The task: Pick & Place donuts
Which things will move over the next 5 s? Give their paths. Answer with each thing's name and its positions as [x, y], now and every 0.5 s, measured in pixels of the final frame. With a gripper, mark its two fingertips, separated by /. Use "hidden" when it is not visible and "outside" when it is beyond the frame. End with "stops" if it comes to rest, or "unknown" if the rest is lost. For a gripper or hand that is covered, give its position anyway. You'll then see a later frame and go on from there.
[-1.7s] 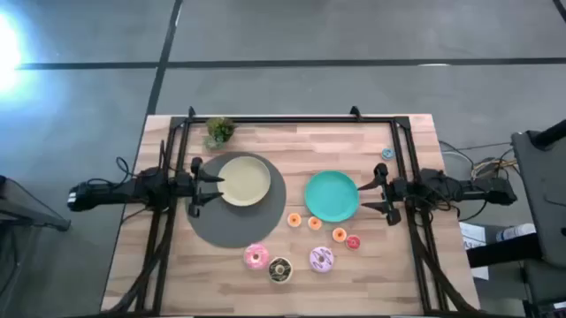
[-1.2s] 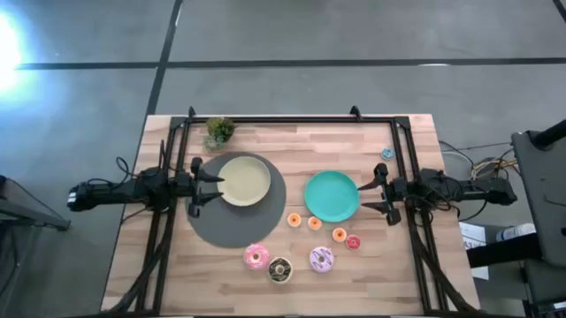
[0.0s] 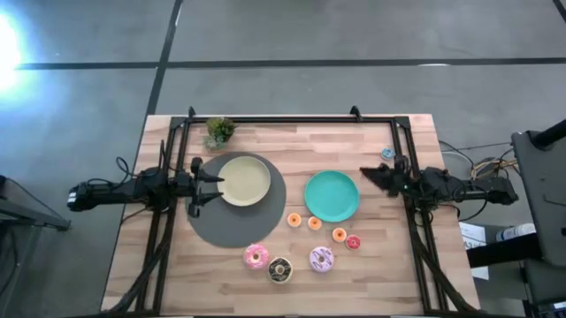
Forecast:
robot's right gripper: [362, 170]/[360, 168] [370, 150]/[367, 154] [360, 148]/[361, 152] [365, 158]/[377, 159] [375, 162]/[387, 161] [378, 155]/[388, 154] [381, 155]/[387, 154] [381, 158]/[386, 158] [381, 154]/[381, 154] [356, 163]/[356, 163] [332, 182]/[332, 182]

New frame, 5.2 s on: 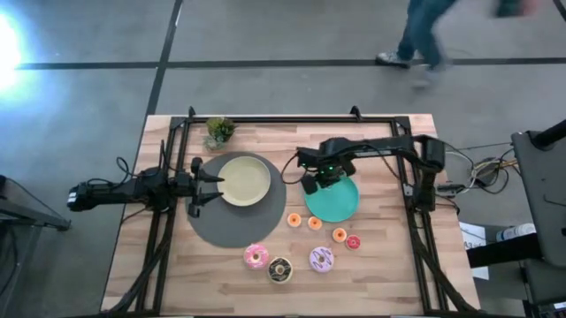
robot's right gripper: [325, 186]/[325, 186] [316, 185]/[322, 182] [321, 215]/[321, 205] [344, 241]/[345, 232] [358, 253]/[357, 241] [355, 255]/[354, 243] [354, 255]/[353, 244] [353, 249]/[353, 247] [354, 224]/[354, 224] [337, 191]/[338, 191] [330, 184]/[333, 180]

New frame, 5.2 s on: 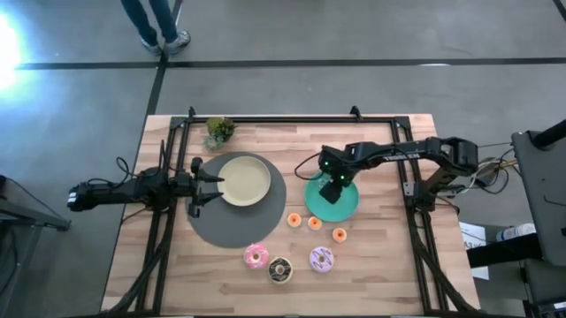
small orange and red donut: [340, 234] [340, 234] [340, 234] hidden hidden hidden hidden [330, 216] [326, 201] [323, 188] [321, 177]
robot's left gripper: [224, 182]/[223, 193] [224, 182]/[223, 193] [224, 182]/[223, 193] [224, 182]/[223, 193] [224, 182]/[223, 193] [224, 182]/[223, 193] [224, 182]/[223, 193] [224, 182]/[223, 193] [219, 175]/[218, 186] [184, 146]/[176, 153] [223, 150]/[222, 149]
robot's right gripper: [329, 194]/[333, 189] [332, 183]/[337, 177] [348, 224]/[346, 215] [341, 241]/[339, 232] [340, 245]/[339, 236] [339, 245]/[339, 238] [344, 239]/[344, 239] [329, 208]/[329, 208] [325, 198]/[325, 198] [323, 188]/[323, 188] [322, 176]/[322, 176]

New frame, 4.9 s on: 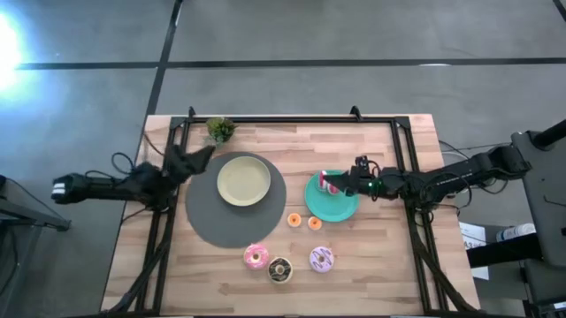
small orange and red donut: [323, 178] [312, 171] [312, 153] [313, 149] [314, 146] [315, 143] [316, 144] [343, 130] hidden [356, 134] [355, 134]
robot's left gripper: [218, 148]/[216, 148] [250, 140]/[254, 143] [281, 140]/[287, 147] [299, 145]/[305, 155] [310, 146]/[316, 156] [307, 138]/[314, 146] [310, 143]/[310, 143] [295, 151]/[295, 151] [276, 160]/[280, 166] [257, 163]/[261, 166] [255, 159]/[259, 162]
robot's right gripper: [322, 177]/[322, 177] [312, 169]/[312, 169] [315, 149]/[314, 150] [319, 142]/[318, 144] [319, 141]/[318, 144] [318, 142]/[318, 144] [318, 144]/[317, 146] [354, 154]/[356, 154] [358, 154]/[365, 153] [356, 134]/[363, 132] [357, 134]/[363, 133]

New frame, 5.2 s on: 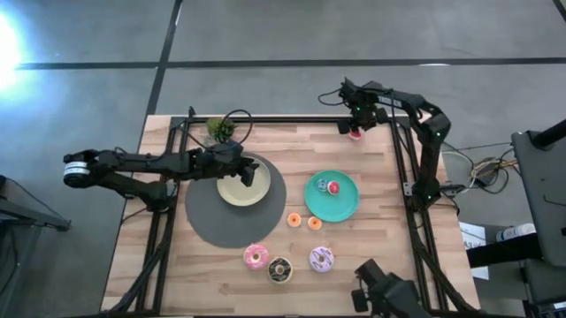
small orange and red donut: [355, 134] [354, 136] [352, 135] [354, 134] hidden hidden hidden hidden hidden [338, 211] [338, 211]
robot's left gripper: [254, 159]/[259, 163] [254, 159]/[258, 162] [254, 159]/[258, 162] [253, 159]/[257, 162] [253, 158]/[257, 162] [253, 160]/[257, 163] [274, 167]/[276, 171] [311, 185]/[312, 187] [329, 194]/[332, 198] [322, 193]/[325, 197] [301, 179]/[304, 184]
robot's right gripper: [356, 134]/[361, 132] [355, 135]/[360, 134] [352, 137]/[356, 136] [356, 133]/[357, 133] [355, 182]/[355, 182] [347, 190]/[352, 188] [343, 191]/[351, 185] [333, 193]/[341, 190] [335, 193]/[343, 190] [343, 195]/[351, 191] [347, 199]/[352, 194]

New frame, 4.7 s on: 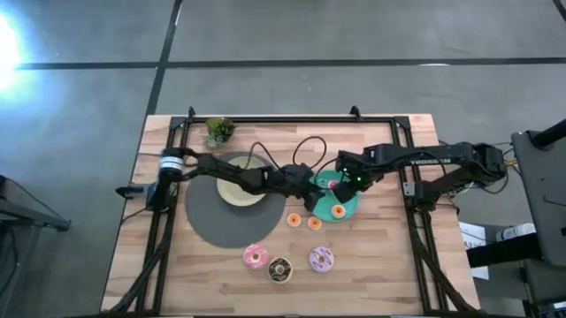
small orange and red donut: [338, 211] [338, 211] hidden hidden hidden hidden hidden [319, 165] stops
robot's left gripper: [323, 189]/[326, 193] [282, 179]/[285, 183] [262, 173]/[266, 176] [262, 173]/[266, 177] [262, 174]/[266, 177] [261, 174]/[265, 178] [261, 174]/[265, 178] [274, 170]/[276, 175] [299, 164]/[303, 170] [308, 162]/[313, 172] [311, 158]/[315, 166]
robot's right gripper: [345, 196]/[352, 191] [342, 207]/[346, 201] [335, 215]/[339, 211] [334, 219]/[338, 214] [328, 219]/[334, 212] [329, 221]/[334, 216] [325, 208]/[325, 208] [318, 174]/[318, 174] [313, 161]/[313, 161] stops

